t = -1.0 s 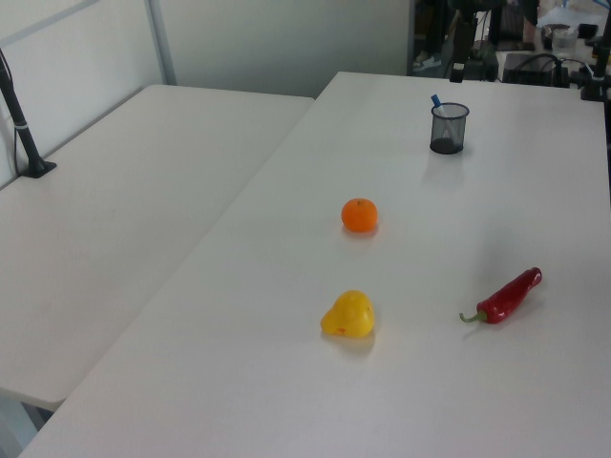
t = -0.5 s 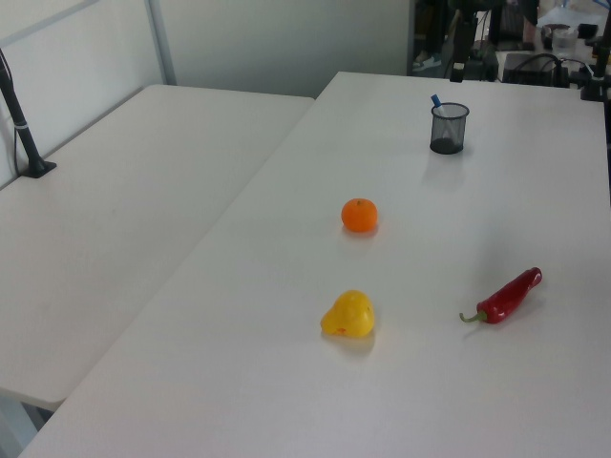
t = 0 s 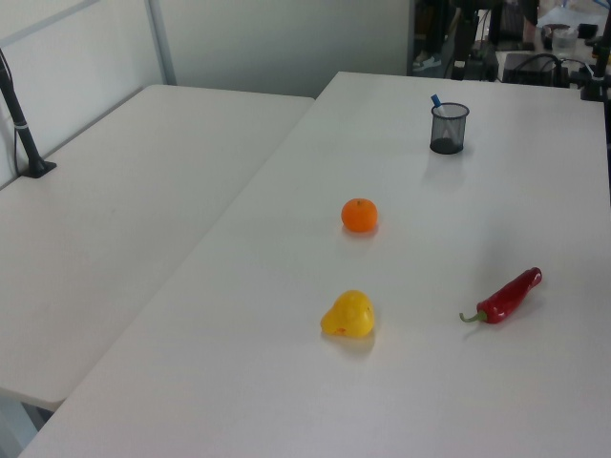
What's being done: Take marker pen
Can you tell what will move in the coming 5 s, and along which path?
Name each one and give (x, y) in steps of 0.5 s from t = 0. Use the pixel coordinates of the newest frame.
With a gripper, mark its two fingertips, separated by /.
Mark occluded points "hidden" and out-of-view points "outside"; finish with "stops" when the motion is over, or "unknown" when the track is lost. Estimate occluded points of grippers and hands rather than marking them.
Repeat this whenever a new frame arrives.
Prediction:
blue and white marker pen: (446, 121) (446, 121) (446, 121) (446, 121) (446, 121) (446, 121) (446, 121) (446, 121) (447, 121) (451, 106) (457, 63)
gripper: (460, 63)/(456, 80) (463, 56)/(457, 72) (454, 33)/(443, 48) (448, 27)/(431, 41) (450, 36)/(430, 50) (443, 65)/(428, 77) (438, 83)/(426, 94) (437, 96)/(428, 105) (434, 100)/(430, 103) (438, 84)/(434, 88) (447, 36)/(443, 39)

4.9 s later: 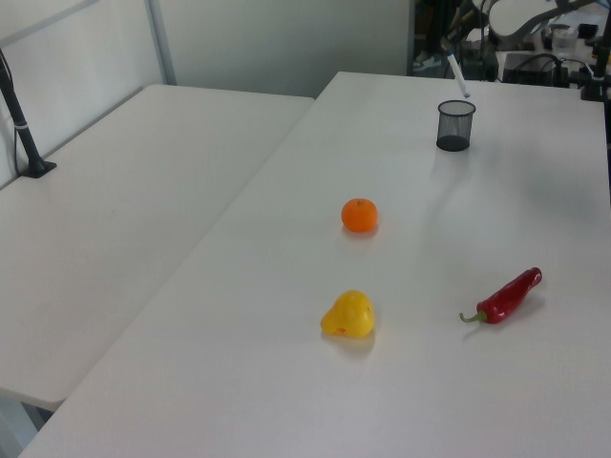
blue and white marker pen: (456, 71) (459, 43) (455, 60) (456, 98) (447, 146) (436, 182) (429, 201) (426, 214) (424, 220) stops
gripper: (445, 48)/(441, 51) (449, 15)/(445, 19) (438, 37)/(434, 40) (434, 77)/(431, 80) (421, 130)/(418, 133) (412, 167)/(410, 171) (403, 191)/(400, 195) (401, 199)/(397, 204) (405, 191)/(394, 208) (425, 150)/(412, 168) (478, 81)/(464, 97)

